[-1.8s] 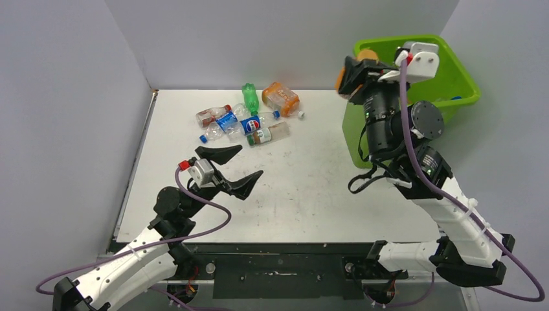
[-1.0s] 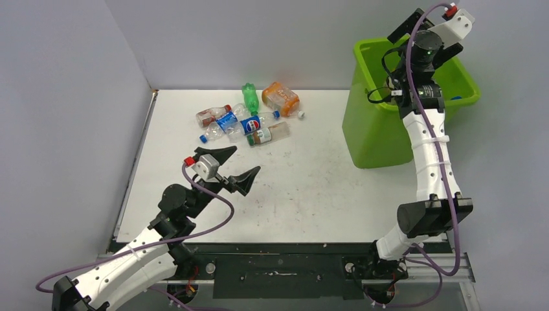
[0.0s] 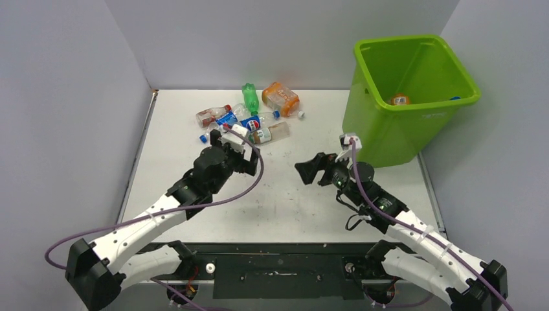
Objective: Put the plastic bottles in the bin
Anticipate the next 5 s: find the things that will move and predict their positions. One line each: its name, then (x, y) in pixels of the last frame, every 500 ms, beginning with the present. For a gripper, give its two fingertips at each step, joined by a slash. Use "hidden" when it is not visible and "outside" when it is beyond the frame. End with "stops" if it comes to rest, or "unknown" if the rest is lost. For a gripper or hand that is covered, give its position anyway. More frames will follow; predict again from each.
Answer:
brownish bottle with green cap: (268, 134) (268, 134) (268, 134) (268, 134) (268, 134) (266, 145) (261, 159) (251, 170) (240, 183) (234, 182) (234, 180)
robot's left gripper: (233, 141)/(259, 153) (237, 140)/(262, 142) (240, 149)/(254, 132) (248, 147)/(257, 127) (250, 147)/(255, 132) (250, 144)/(250, 142) (242, 143)/(249, 130) (225, 156)/(240, 139) (216, 176)/(235, 160) (209, 200)/(227, 182) (209, 198)/(225, 180)
robot's right gripper: (297, 163)/(317, 160) (296, 200)/(316, 197) (302, 196)/(321, 194) (304, 194)/(324, 192) (305, 191)/(326, 189) (307, 191)/(328, 189) (305, 191)/(326, 189) (294, 192)/(316, 187) (261, 187)/(281, 177) (235, 196)/(252, 181) (239, 195)/(247, 187)

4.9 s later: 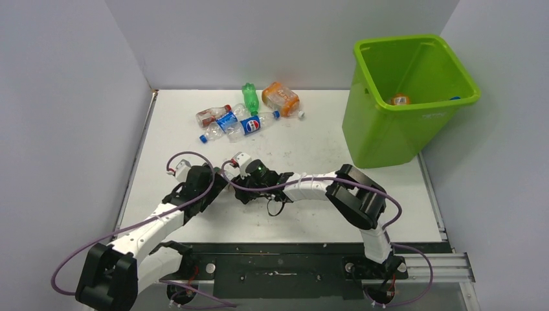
brownish bottle with green cap: (232, 180) (249, 181) (260, 179) (259, 170) (253, 161) (251, 164) (257, 170) (258, 173) (258, 175) (259, 176) (306, 136)
robot's left gripper: (209, 198)/(225, 180) (227, 171)/(238, 162) (260, 169)/(267, 179) (267, 174)/(271, 181) (246, 138)/(257, 150) (250, 165)/(260, 177) (255, 166)/(265, 179) (259, 170)/(268, 183) (258, 170)/(267, 184) (258, 171)/(267, 184) (246, 158)/(266, 183)
robot's right gripper: (239, 195)/(247, 187) (257, 199)/(267, 189) (258, 200)/(269, 189) (255, 202)/(275, 185) (265, 203)/(288, 187) (282, 200)/(305, 188) (282, 196)/(306, 183) (261, 176)/(291, 162) (254, 162)/(280, 153) (254, 164)/(266, 159) (274, 141)/(288, 137)

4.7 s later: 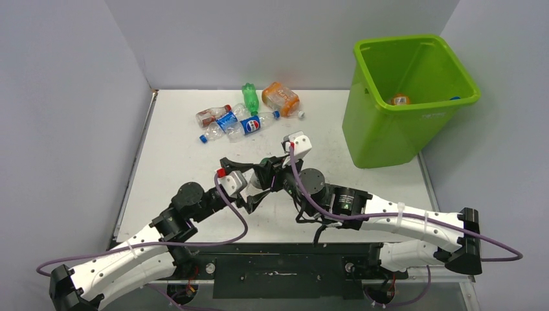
brownish bottle with green cap: (259, 177) (351, 97) hidden hidden hidden hidden hidden hidden hidden hidden hidden
robot's left gripper: (254, 165)/(270, 189) (235, 152)/(259, 174) (221, 148)/(248, 164) (215, 148)/(244, 161) (214, 149)/(243, 161) (211, 149)/(240, 160) (206, 143)/(236, 150) (199, 143)/(225, 139) (235, 117)/(258, 122) (251, 110)/(267, 126) (245, 117)/(261, 133)
robot's right gripper: (256, 164)/(268, 159) (341, 81)/(359, 83) (418, 7)/(432, 19) (441, 35)/(452, 46) (390, 19)/(420, 40) (293, 87)/(331, 87) (287, 175)/(314, 169) (292, 198)/(316, 193) (295, 199)/(318, 194) (296, 202)/(319, 196) (297, 198)/(320, 191)

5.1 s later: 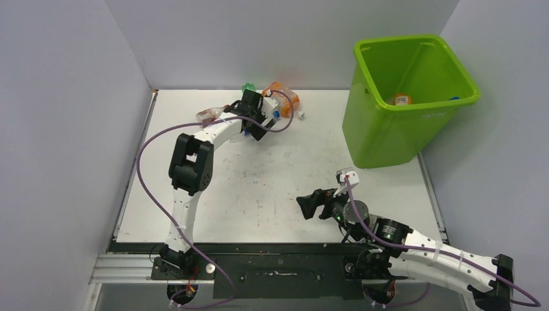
clear Pepsi bottle with blue label: (254, 126) (256, 129) (256, 123) (260, 138) (268, 167) (268, 172) (269, 173) (306, 141) (362, 89) (388, 57) hidden
robot's left gripper: (245, 120)/(260, 135) (251, 130)/(258, 137) (254, 124)/(262, 130) (256, 156)/(262, 165) (270, 176)/(273, 188) (269, 176)/(273, 188) (268, 173)/(274, 192) (259, 162)/(273, 191) (252, 156)/(270, 181) (247, 154)/(267, 177) (242, 151)/(265, 170)
robot's right gripper: (298, 198)/(320, 191) (298, 195)/(321, 187) (303, 186)/(327, 178) (300, 160)/(324, 147) (269, 158)/(291, 143) (267, 151)/(283, 142) (270, 149)/(278, 145) (307, 103)/(318, 99) (402, 48)/(418, 53) (425, 6)/(440, 14) (466, 20)/(481, 36)

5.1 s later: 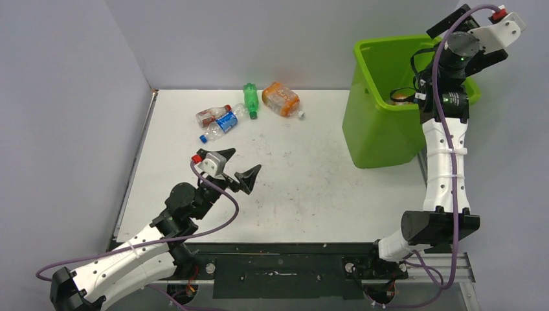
clear Pepsi bottle with blue label: (225, 123) (225, 123) (225, 123) (225, 123) (225, 123) (226, 123) (229, 123) (235, 124) (240, 127) (246, 129) (254, 129)
robot's left gripper: (235, 149)/(260, 164) (226, 147)/(253, 158) (209, 144)/(238, 147) (194, 143)/(219, 138) (198, 128)/(221, 126) (198, 126)/(220, 120) (206, 128)/(227, 122) (217, 136)/(237, 130) (233, 141)/(247, 138) (241, 141)/(242, 141) (242, 139)/(243, 139)
robot's right gripper: (453, 20)/(477, 47) (353, 23)/(383, 36) (296, 146)/(321, 142) (276, 205)/(297, 196) (266, 226)/(286, 213) (270, 225)/(291, 213) (271, 223)/(291, 212) (272, 221)/(293, 209) stops

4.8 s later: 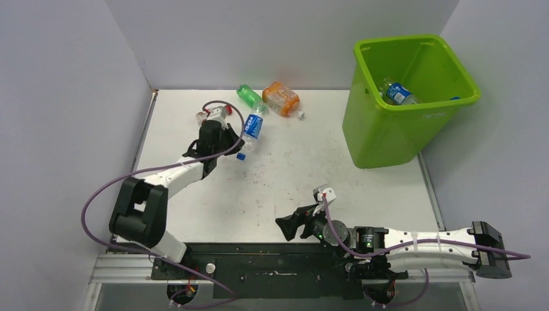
clear Pepsi bottle with blue label: (252, 130) (256, 128) (265, 142) (267, 142) (268, 143) (269, 144) (276, 145) (284, 145) (286, 145) (288, 152) (289, 156)
robot's left gripper: (242, 142)/(243, 142) (240, 145)/(241, 145) (246, 156)/(247, 157) (247, 156)/(248, 158) (247, 159)/(248, 160) (241, 150)/(253, 167) (228, 149)/(229, 158) (239, 145)/(228, 153) (256, 149)/(250, 155) (258, 145)/(254, 153) (258, 141)/(254, 148)
robot's right gripper: (277, 219)/(297, 209) (268, 209)/(287, 196) (278, 168)/(302, 154) (274, 151)/(303, 142) (258, 133)/(285, 125) (263, 125)/(277, 120) (281, 130)/(290, 124) (303, 128)/(305, 122) (307, 129)/(308, 123) (308, 137)/(310, 131) (309, 143)/(311, 136)

